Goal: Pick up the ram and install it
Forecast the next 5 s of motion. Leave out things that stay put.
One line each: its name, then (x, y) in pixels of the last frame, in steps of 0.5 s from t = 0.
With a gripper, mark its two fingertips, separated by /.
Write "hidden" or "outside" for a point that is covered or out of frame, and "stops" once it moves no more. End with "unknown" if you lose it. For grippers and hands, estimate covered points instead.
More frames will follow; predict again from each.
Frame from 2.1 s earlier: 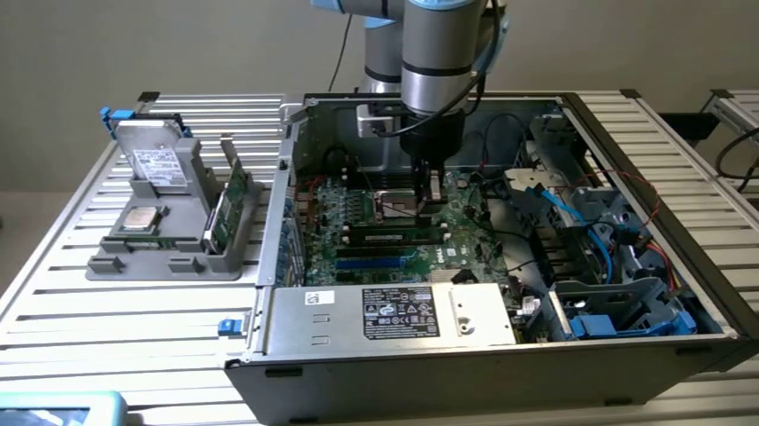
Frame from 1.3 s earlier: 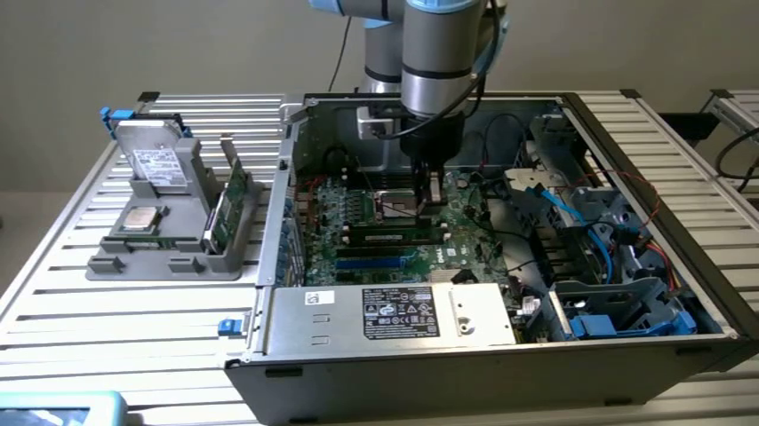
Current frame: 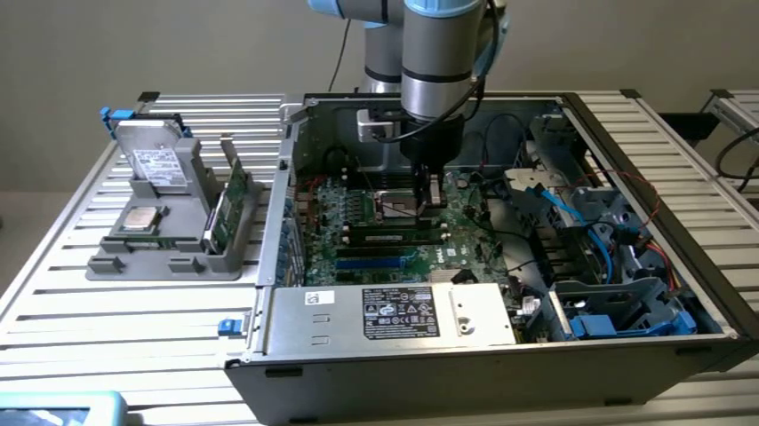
gripper: (422, 228)/(422, 228) (422, 228)/(422, 228) (418, 225)/(418, 225) (406, 225)/(406, 226) (391, 226)/(391, 226) (386, 227)/(386, 227) stops

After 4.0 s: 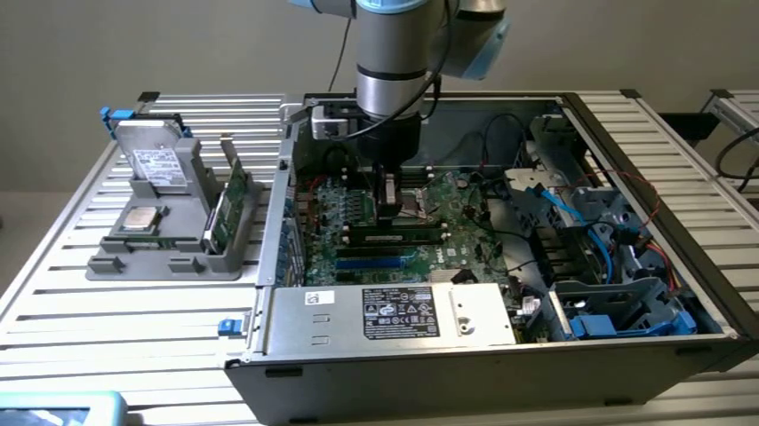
gripper: (383, 227)/(383, 228) (383, 229)/(383, 229) (383, 228)/(383, 228) (383, 228)/(383, 229) (384, 229)/(384, 229) (384, 230)/(384, 230) (384, 230)/(384, 230) (388, 222)/(388, 223) (397, 220)/(397, 220) (403, 220)/(403, 220) (404, 219)/(404, 220)

